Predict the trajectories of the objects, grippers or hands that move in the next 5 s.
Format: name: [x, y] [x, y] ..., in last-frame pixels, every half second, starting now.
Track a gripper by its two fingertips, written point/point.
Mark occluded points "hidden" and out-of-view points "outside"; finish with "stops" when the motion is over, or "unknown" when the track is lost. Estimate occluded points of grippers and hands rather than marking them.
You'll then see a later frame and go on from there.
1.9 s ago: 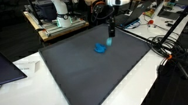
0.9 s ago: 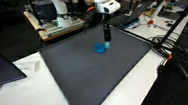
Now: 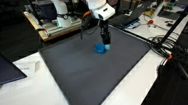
teal measuring scoop: [108, 46] [107, 46] [105, 44] [104, 44] [105, 43] hidden hidden hidden [105, 48] [103, 42] [102, 36]
gripper: [107, 41]/[107, 36] [106, 41]/[106, 36] [104, 39]/[105, 34] [103, 39]/[104, 33] [105, 42]/[106, 36] [104, 47]/[105, 41] [103, 50]/[104, 44] [104, 49]/[105, 43] [101, 48]/[103, 42] [99, 39]/[101, 34] [97, 32]/[99, 28]

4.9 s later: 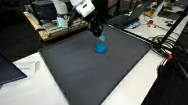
teal measuring scoop: [102, 37] [100, 33] [97, 29] [97, 28] [100, 24] [104, 23] [103, 31] [101, 37] [101, 40] [102, 41] [102, 42]
gripper: [98, 33]/[99, 28] [95, 28]/[97, 24] [92, 23]/[94, 19] [91, 22]/[93, 18] [93, 16]/[95, 12] [98, 15]/[100, 12] [98, 23]/[100, 20] [96, 30]/[98, 27] [98, 33]/[99, 30] [99, 33]/[100, 31] [98, 36]/[99, 33]

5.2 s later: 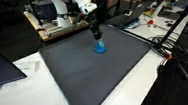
teal measuring scoop: [101, 43] [101, 44] [100, 44] [99, 44] [97, 44] [95, 43] [94, 43] [93, 43] [91, 43] [90, 43] [89, 43]
blue play dough: [100, 48] [100, 48] [100, 48] [100, 48] [98, 48] [97, 47] [96, 47] [95, 47] [95, 46] [94, 46] [93, 46]
gripper: [98, 36]/[99, 34] [97, 37]/[98, 35] [96, 38]/[97, 35] [96, 37]/[97, 35] [95, 37]/[95, 34] [93, 37]/[93, 34] [91, 37]/[92, 34] [90, 37]/[90, 34] [88, 37]/[89, 34] stops

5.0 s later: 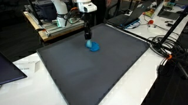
teal measuring scoop: [89, 43] [87, 43] [83, 42] [82, 42] [85, 40] [87, 38] [85, 37] [83, 34] [85, 36] [83, 40] [83, 43]
blue play dough: [93, 46] [91, 46] [87, 45] [86, 44] stops
gripper: [88, 36]/[89, 34] [86, 36]/[87, 34] [82, 36]/[83, 33] [82, 35]/[84, 32] [85, 32]/[86, 29] [84, 30]/[87, 28] [82, 31]/[85, 28] [77, 28]/[81, 24] [78, 33]/[82, 28] [74, 39]/[78, 34] [75, 44]/[79, 39]

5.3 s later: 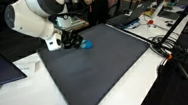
teal measuring scoop: [83, 44] [83, 45] [84, 49] [84, 50] [83, 44] [85, 40] [90, 37] [91, 38] stops
gripper: [76, 45]/[78, 40] [74, 47]/[76, 42] [75, 50]/[78, 45] [77, 50]/[80, 46] [76, 42]/[80, 37] [82, 35]/[87, 32] [90, 31]/[94, 28] [93, 31]/[97, 30] [94, 33]/[98, 31] [94, 33]/[98, 32] [96, 32]/[99, 32]

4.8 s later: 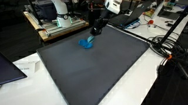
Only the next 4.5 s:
teal measuring scoop: [91, 39] [92, 38] [92, 38] [93, 38] [94, 39] [96, 41] [97, 41] [97, 40] [97, 40] [96, 37]
gripper: [95, 33]/[98, 32] [96, 31]/[99, 31] [97, 29]/[100, 30] [98, 29]/[100, 30] [100, 30]/[102, 31] [100, 32]/[101, 32] [99, 32]/[100, 31] [99, 32]/[98, 31] [97, 32]/[97, 31] [95, 29]/[95, 27]

